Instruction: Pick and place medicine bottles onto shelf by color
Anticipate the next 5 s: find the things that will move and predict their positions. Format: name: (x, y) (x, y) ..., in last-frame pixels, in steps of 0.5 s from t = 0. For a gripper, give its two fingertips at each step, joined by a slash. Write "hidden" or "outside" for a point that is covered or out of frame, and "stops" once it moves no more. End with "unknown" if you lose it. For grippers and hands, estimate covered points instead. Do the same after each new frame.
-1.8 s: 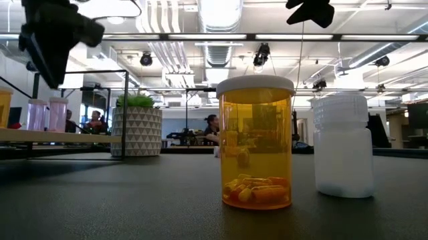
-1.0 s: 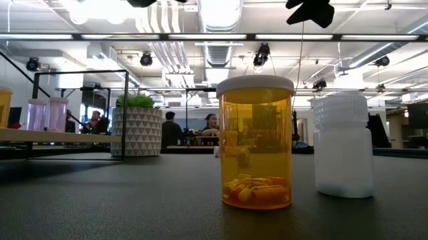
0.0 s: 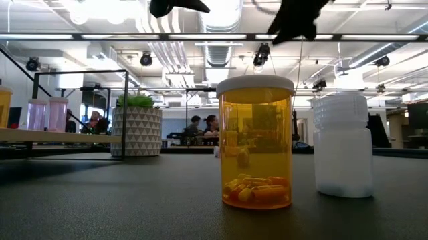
pink pill bottle: (225, 151) (225, 151) (225, 151) (226, 151) (234, 148) (250, 115) (263, 46) (265, 23) (264, 12) (263, 3) (262, 2)
left gripper: (209, 11)/(206, 0) outside outside outside outside outside (242, 5)/(247, 0) (245, 5)/(252, 0) (249, 4)/(257, 0) (253, 3)/(260, 0) (253, 2)/(259, 0)
right gripper: (272, 44)/(267, 33) (255, 90)/(249, 81) (239, 136)/(230, 129) (234, 152)/(226, 148) (239, 151)/(234, 145) (256, 119)/(252, 110) (268, 53)/(266, 45) (269, 32)/(268, 23) (267, 22)/(266, 11) (265, 13)/(264, 2) (263, 10)/(263, 0)

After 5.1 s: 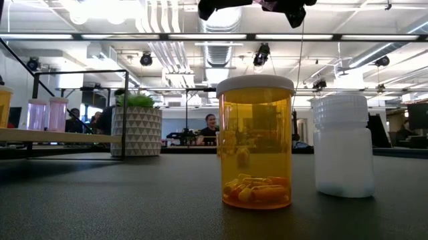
pink pill bottle: (262, 1) (263, 1) (251, 11) (175, 50) (121, 72) (90, 93) (84, 110) (80, 115) stops
left gripper: (253, 1)/(258, 0) (254, 1)/(259, 0) (243, 13)/(248, 2) (168, 46)/(178, 38) (114, 63)/(126, 61) (82, 82)/(95, 84) (77, 97)/(88, 101) (75, 99)/(87, 103) (107, 83)/(121, 81) (161, 60)/(175, 50) (215, 37)/(229, 18)
right gripper: (263, 9)/(262, 0) (263, 9)/(263, 0) (286, 9)/(288, 0) (293, 8)/(296, 0) (293, 9)/(296, 0) (293, 9)/(296, 0) (293, 9)/(296, 0) (293, 9)/(296, 0) outside outside outside

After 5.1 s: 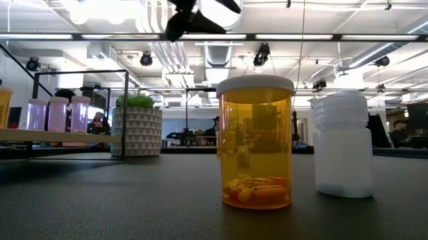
left gripper: (225, 32)/(240, 12) (234, 29)/(249, 8) (238, 27)/(251, 3) (231, 31)/(244, 7) (224, 36)/(237, 12) (225, 35)/(237, 10) (227, 31)/(239, 6) (229, 29)/(241, 4) (229, 29)/(241, 4) (229, 24)/(240, 2) (225, 14)/(233, 0)
right gripper: outside (272, 9)/(278, 0) (304, 29)/(302, 15) outside outside outside outside outside outside outside outside

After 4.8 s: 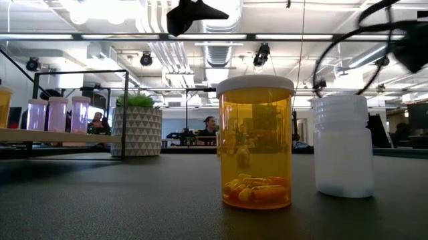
blue pill bottle: hidden hidden (290, 135) (268, 137) (271, 137) (273, 138) (271, 143) stops
left gripper: (229, 17)/(237, 0) (220, 10)/(226, 0) (203, 1)/(206, 0) (201, 0)/(204, 0) (200, 3)/(203, 0) (199, 5)/(202, 0) (199, 5)/(202, 0) (198, 5)/(202, 0) (198, 5)/(202, 0) (202, 10)/(206, 1) (230, 35)/(235, 13)
right gripper: outside (340, 123)/(354, 123) (284, 123)/(296, 123) (263, 125)/(278, 125) (266, 125)/(280, 125) (268, 125)/(282, 125) (266, 130)/(280, 130) (262, 131)/(279, 131) (259, 128)/(279, 128) (259, 103)/(279, 106) (286, 29)/(294, 42)

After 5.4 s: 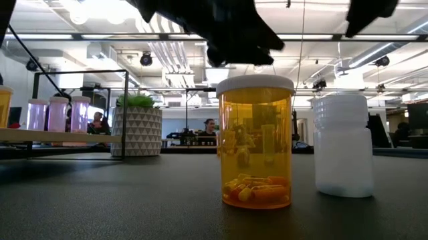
blue pill bottle: (269, 145) (269, 145) (269, 145) (269, 144) (251, 97) (156, 62) hidden hidden hidden hidden hidden
left gripper: (273, 61)/(284, 45) (266, 102)/(285, 94) (262, 127)/(282, 124) (262, 131)/(277, 129) (245, 87)/(258, 79) (156, 54)/(169, 42) outside outside outside outside outside
right gripper: (348, 20)/(348, 37) (373, 51)/(371, 65) (376, 55)/(374, 69) (374, 55)/(372, 68) (372, 55)/(370, 68) (367, 55)/(365, 66) (364, 55)/(361, 65) stops

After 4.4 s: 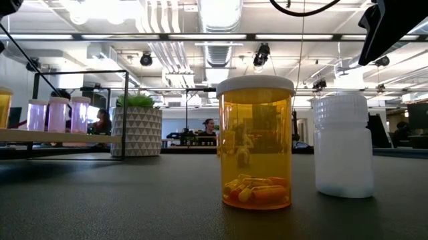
orange pill bottle with white cap: (255, 142) (255, 142) (255, 142) (255, 142) (255, 142) (255, 142) (255, 142) (253, 134) (238, 92) (224, 51) (138, 31)
left gripper: outside outside outside outside (135, 6)/(144, 5) (194, 37)/(213, 30) (252, 89)/(297, 63) (255, 114)/(296, 88) (243, 83)/(271, 55) (231, 52)/(246, 21) (148, 31)/(143, 11)
right gripper: (363, 55)/(360, 65) (361, 53)/(358, 64) (360, 52)/(357, 63) (360, 52)/(357, 63) (360, 52)/(357, 63) (360, 52)/(357, 63) (360, 52)/(357, 63) (360, 52)/(357, 62) (358, 51)/(355, 61) stops

